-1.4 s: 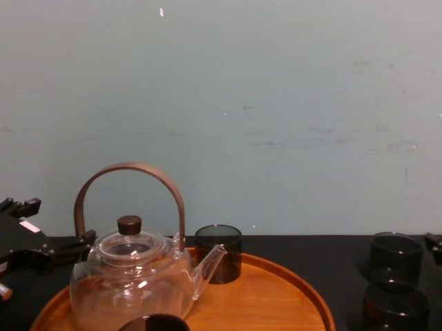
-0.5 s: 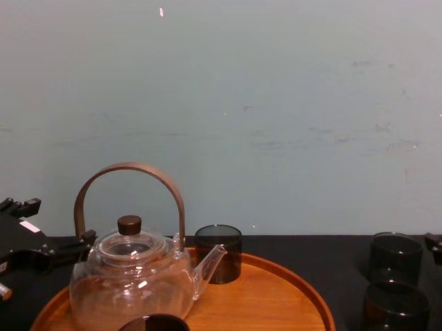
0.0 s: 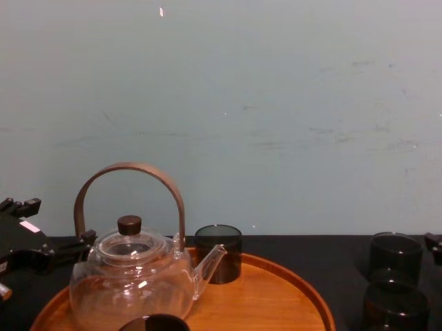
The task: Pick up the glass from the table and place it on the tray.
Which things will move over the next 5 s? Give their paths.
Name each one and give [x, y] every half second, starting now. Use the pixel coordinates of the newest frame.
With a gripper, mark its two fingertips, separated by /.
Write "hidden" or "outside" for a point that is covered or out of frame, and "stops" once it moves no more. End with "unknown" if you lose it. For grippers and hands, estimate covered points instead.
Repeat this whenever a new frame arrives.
smoky gray glass: [396, 317] [396, 317] [396, 317] [396, 317] [396, 317] [396, 317] [395, 316] [390, 315] [385, 315] [385, 315] [382, 303]
right gripper: [428, 240]/[441, 217] [423, 261]/[441, 237] [418, 283]/[441, 256] [416, 296]/[441, 268] outside outside [378, 323]/[424, 292] [361, 322]/[405, 291] [353, 321]/[395, 293] [353, 321]/[394, 295] [350, 308]/[390, 283]

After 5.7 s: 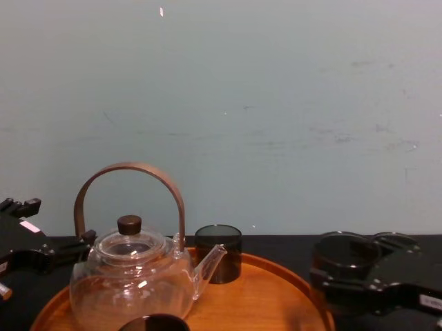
smoky gray glass: [345, 273] [292, 279] [266, 298] [250, 313] [244, 322] [240, 327] stops
right gripper: [314, 277]/[354, 248] [261, 284]/[300, 253] [234, 306]/[274, 269] [219, 322]/[259, 284] [214, 328]/[254, 297] [211, 330]/[250, 304] [211, 330]/[252, 305] [215, 330]/[257, 306] [222, 330]/[264, 308] [236, 330]/[278, 320] [280, 330]/[325, 315]

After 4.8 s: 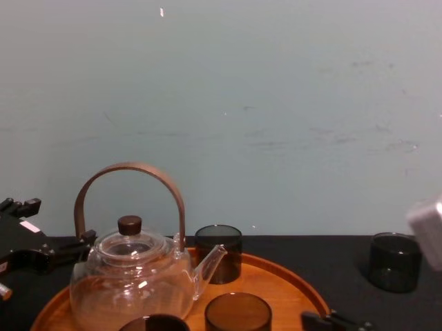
right gripper: [260, 330]/[305, 321] [310, 330]/[355, 308] [364, 319]/[409, 290] [398, 307]/[427, 280] [426, 294]/[441, 269] [419, 274]/[441, 254] [403, 267]/[441, 250] [391, 263]/[433, 249] [378, 258]/[419, 245] [367, 255]/[408, 242] [365, 255]/[404, 242]

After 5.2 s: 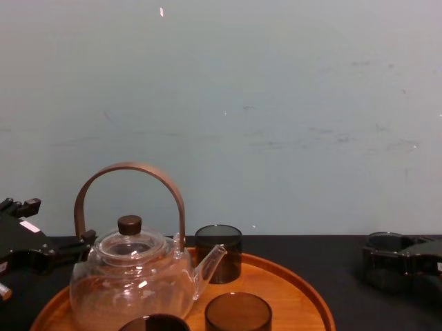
smoky gray glass: [390, 262] [390, 262] [390, 261] [380, 246] [351, 232] [322, 227] [299, 234] [280, 249] [269, 258] [262, 268] [256, 276]
right gripper: [365, 255]/[404, 243] [367, 254]/[404, 243] [367, 254]/[404, 243] [355, 240]/[394, 225] [328, 225]/[366, 209] [298, 222]/[337, 204] [275, 229]/[313, 209] [255, 246]/[292, 224] [244, 256]/[281, 233] [236, 266]/[274, 243] [230, 275]/[267, 251]

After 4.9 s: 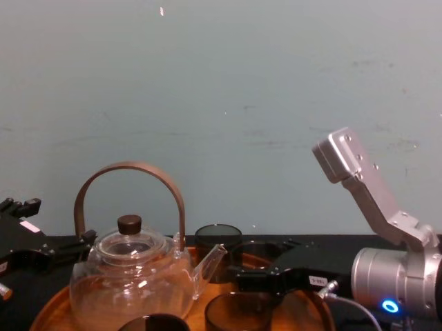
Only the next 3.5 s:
smoky gray glass: [257, 275] [255, 280] [255, 283] stops
right gripper: [231, 274]/[268, 250] [229, 278]/[266, 253] [228, 280]/[266, 253] [240, 276]/[280, 248] [270, 264]/[313, 236] [301, 253]/[345, 224] [340, 243]/[386, 216] [376, 237]/[425, 215]

